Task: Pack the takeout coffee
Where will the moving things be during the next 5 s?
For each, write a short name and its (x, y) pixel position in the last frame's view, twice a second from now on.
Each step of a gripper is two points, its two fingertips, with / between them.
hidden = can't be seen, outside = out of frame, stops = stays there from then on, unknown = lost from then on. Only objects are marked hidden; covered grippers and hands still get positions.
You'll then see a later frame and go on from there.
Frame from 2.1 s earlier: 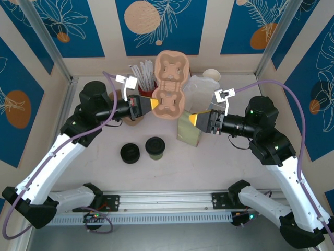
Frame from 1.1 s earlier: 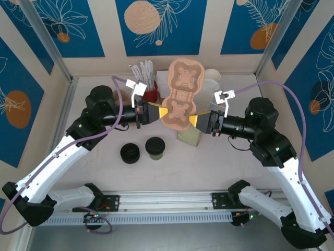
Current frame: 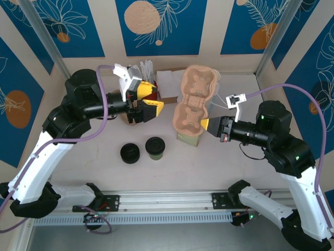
brown pulp cup carrier: (195, 100) (190, 111) (184, 114) (180, 117) (179, 119) (179, 118) (180, 115) (179, 112) (181, 110) (190, 111) (198, 114)
green paper bag: (196, 110) (196, 110) (196, 110) (196, 110) (196, 110) (196, 110) (196, 110) (196, 110) (196, 110) (197, 113) (197, 117)
robot's left gripper: (157, 90)/(163, 104) (177, 102)/(180, 120) (178, 107)/(181, 125) (182, 112)/(183, 126) (180, 114)/(182, 125) (180, 116)/(182, 124) (180, 109)/(182, 118) (178, 106)/(180, 115) (180, 105)/(182, 114) (189, 104)/(191, 112) (201, 107)/(202, 114)
robot's right gripper: (202, 121)/(202, 121) (198, 130)/(198, 130) (194, 130)/(194, 130) (190, 133)/(190, 133) (190, 134)/(190, 134) (191, 133)/(195, 133) (220, 114)/(232, 118) (212, 100)/(224, 105) (210, 100)/(216, 103) (211, 102)/(211, 102) (214, 107)/(214, 107)

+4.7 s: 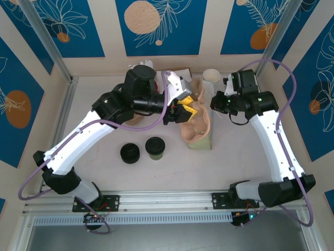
brown pulp cup carrier: (195, 112) (200, 116) (203, 119) (202, 123) (201, 123) (199, 120) (197, 117) (195, 114) (194, 112) (191, 113) (189, 112)
green paper bag: (198, 114) (196, 119) (194, 124) (194, 126) (194, 126) (193, 126) (193, 125) (193, 125) (190, 125) stops
robot's left gripper: (195, 105)/(196, 113) (204, 110)/(205, 116) (205, 116)/(206, 121) (204, 120)/(205, 126) (203, 119)/(204, 124) (201, 115)/(202, 119) (196, 113)/(198, 117) (193, 109)/(195, 113) (193, 106)/(195, 111) (189, 108)/(191, 112) (185, 109)/(187, 113)
robot's right gripper: (213, 104)/(213, 104) (213, 110)/(213, 110) (212, 114)/(212, 114) (211, 117)/(211, 117) (211, 116)/(211, 116) (211, 115)/(211, 115) (211, 115)/(211, 115) (210, 116)/(210, 116) (206, 117)/(206, 117) (203, 115)/(203, 115) (202, 110)/(202, 110)

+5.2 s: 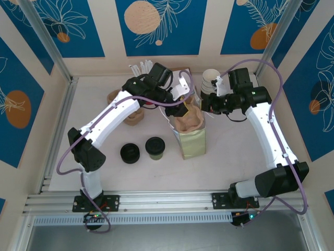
green paper bag: (188, 123) (189, 122) (189, 121) (186, 119) (187, 118) (186, 117) (184, 116) (185, 117) (186, 119) stops
robot's left gripper: (186, 108)/(188, 112) (188, 107)/(190, 110) (182, 106)/(185, 109) (180, 106)/(183, 109) (182, 106)/(185, 109) (182, 105)/(185, 107) (183, 104)/(186, 106) (183, 104)/(186, 107) (185, 110)/(187, 113) (185, 114)/(187, 117) (186, 116)/(188, 119)
robot's right gripper: (201, 108)/(202, 108) (202, 108)/(204, 109) (200, 108)/(205, 111) (202, 110)/(210, 114) (203, 119)/(211, 124) (203, 122)/(209, 125) (203, 126)/(207, 127) (207, 108)/(213, 111) (201, 109)/(208, 112) (200, 111)/(207, 113) (196, 112)/(204, 115)

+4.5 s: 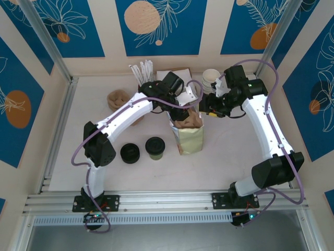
brown pulp cup carrier: (187, 115) (187, 115) (186, 115) (187, 115) (188, 115) (188, 115) (190, 115) (193, 115) (195, 116) (195, 119) (194, 122)
robot's left gripper: (185, 114)/(187, 117) (186, 116)/(188, 120) (188, 117)/(189, 120) (188, 115)/(190, 119) (188, 115)/(190, 118) (187, 114)/(189, 118) (190, 115)/(191, 118) (193, 115)/(195, 119) (195, 116)/(197, 120) (195, 119)/(197, 122) (194, 123)/(196, 126)
robot's right gripper: (200, 111)/(207, 113) (196, 112)/(204, 115) (200, 113)/(202, 114) (202, 113)/(202, 113) (204, 113)/(204, 113) (204, 111)/(204, 112) (203, 111)/(204, 111) (206, 111)/(206, 111) (211, 110)/(212, 110) stops

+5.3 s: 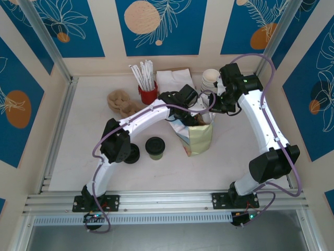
green paper bag: (192, 121) (193, 121) (193, 121) (193, 120) (194, 116) (192, 113) (190, 113) (192, 116) stops
robot's left gripper: (194, 123)/(196, 127) (193, 125)/(195, 129) (192, 126)/(195, 130) (192, 119)/(198, 127) (194, 107)/(201, 116) (193, 94)/(203, 101) (198, 81)/(207, 83) (185, 77)/(194, 77) (173, 76)/(183, 77) (168, 80)/(179, 81) (166, 83)/(177, 84)
robot's right gripper: (213, 110)/(213, 110) (212, 110)/(212, 110) (211, 110)/(212, 110) (211, 110)/(212, 110) (214, 108)/(214, 108) (213, 104)/(213, 104) (207, 107)/(208, 107) (204, 107)/(212, 111) (218, 94)/(228, 101) (205, 82)/(215, 87) (200, 88)/(206, 90)

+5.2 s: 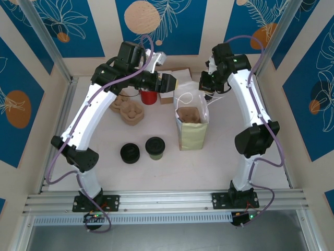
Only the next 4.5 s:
brown pulp cup carrier: (189, 121) (200, 123) (209, 123) (199, 131) (198, 133) stops
green paper bag: (191, 116) (198, 118) (204, 120) (196, 126) (197, 128) (200, 129) stops
robot's left gripper: (165, 84)/(176, 85) (164, 85)/(175, 87) (161, 88)/(172, 89) (158, 90)/(169, 91) (153, 96)/(165, 96) (142, 104)/(155, 105) (143, 126)/(161, 133) (144, 136)/(163, 141) (144, 141)/(161, 145) (146, 142)/(163, 146)
robot's right gripper: (201, 89)/(202, 89) (206, 95)/(206, 95) (208, 97)/(209, 97) (210, 101)/(210, 101) (211, 101)/(213, 105) (218, 96)/(225, 103) (218, 104)/(227, 110) (215, 102)/(224, 108) (214, 106)/(224, 112) (214, 107)/(224, 114)

